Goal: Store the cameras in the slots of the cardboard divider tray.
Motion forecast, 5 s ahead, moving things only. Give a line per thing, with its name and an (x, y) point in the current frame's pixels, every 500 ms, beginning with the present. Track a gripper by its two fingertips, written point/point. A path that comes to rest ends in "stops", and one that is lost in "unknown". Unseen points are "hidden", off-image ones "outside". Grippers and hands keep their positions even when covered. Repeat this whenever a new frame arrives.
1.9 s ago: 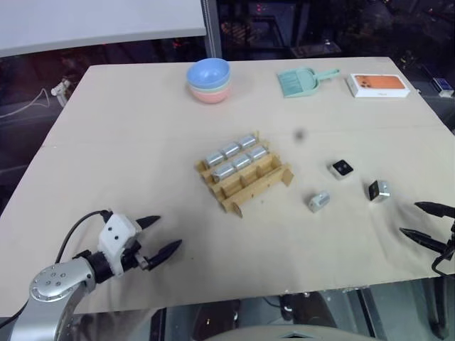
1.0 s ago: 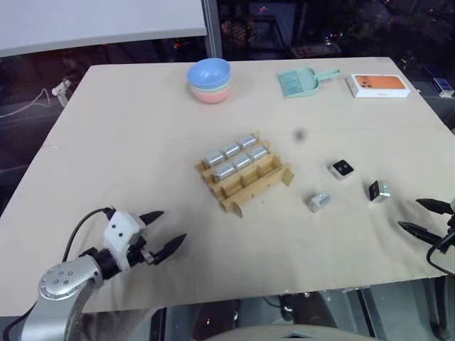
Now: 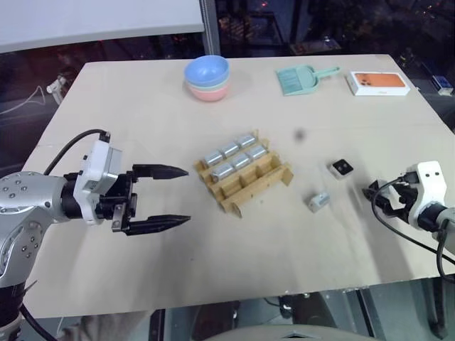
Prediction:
small silver camera: (379, 190) (378, 190) (333, 147) (255, 179) (240, 177) (233, 179) (231, 183) (232, 187) stops
left gripper: (189, 173)/(191, 218) (189, 178)/(190, 222) (180, 170)/(184, 212) (173, 176)/(175, 216) (178, 178)/(178, 217) (180, 180)/(181, 218) (180, 181)/(182, 219) (180, 182)/(182, 221) (183, 182)/(184, 220) (189, 181)/(188, 219) (196, 180)/(191, 218)
right gripper: (385, 184)/(362, 190) (380, 184)/(368, 190) (336, 138)/(321, 148) (250, 170)/(250, 186) (232, 169)/(239, 185) (222, 174)/(233, 188) (218, 173)/(232, 191) (217, 169)/(235, 194) (239, 157)/(256, 189) (280, 171)/(293, 199) (320, 184)/(330, 209)

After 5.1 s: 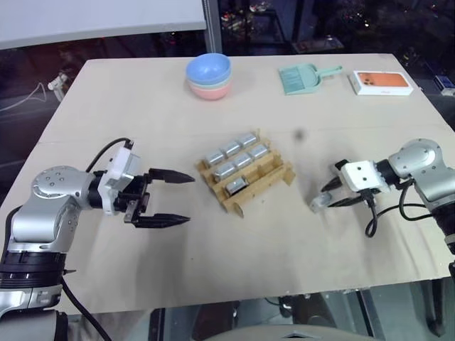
small silver camera: (319, 202) (297, 192) (275, 181) (256, 173) (255, 174) stops
small silver camera: (341, 169) (341, 169) (341, 169) (341, 169) (341, 169) (341, 169) (341, 169) (342, 169) (307, 153) (254, 137) (245, 138)
left gripper: (196, 180)/(191, 219) (193, 180)/(190, 220) (191, 181)/(189, 220) (190, 181)/(188, 220) (193, 178)/(191, 217) (197, 175)/(194, 214) (199, 173)/(195, 211) (200, 171)/(195, 210) (216, 156)/(219, 185) (239, 141)/(247, 158) (243, 133)/(251, 150)
right gripper: (321, 190)/(328, 206) (297, 182)/(305, 195) (273, 173)/(283, 184) (253, 164)/(264, 175) (291, 153)/(292, 167) (329, 141)/(320, 159) (341, 153)/(327, 167) (343, 160)/(330, 171) (302, 142)/(294, 161) (242, 121)/(245, 149) (232, 122)/(236, 152)

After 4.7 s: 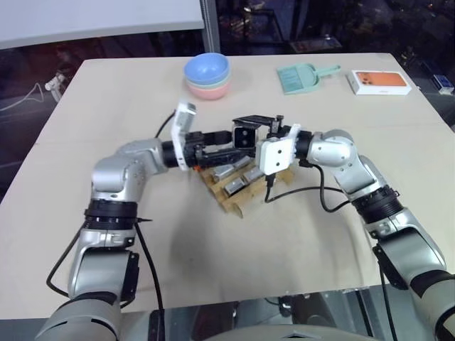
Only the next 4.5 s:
small silver camera: (245, 136) (245, 140) (245, 143) (250, 142) (264, 139) (277, 146) (276, 159) (274, 161) (273, 167) (273, 167)
left gripper: (243, 135)/(253, 151) (242, 132)/(250, 149) (243, 133)/(248, 146) (249, 135)/(253, 141) (263, 133)/(267, 141) (277, 140)/(281, 150) (274, 153)/(280, 163) (272, 149)/(281, 165) (261, 143)/(275, 168) (200, 177)/(217, 199)
right gripper: (232, 119)/(236, 150) (232, 124)/(236, 153) (232, 127)/(237, 155) (261, 132)/(262, 165) (323, 136)/(312, 174) (362, 137)/(339, 170) (369, 142)/(348, 175) (372, 139)/(350, 171) (374, 141)/(351, 173) (372, 167)/(353, 196)

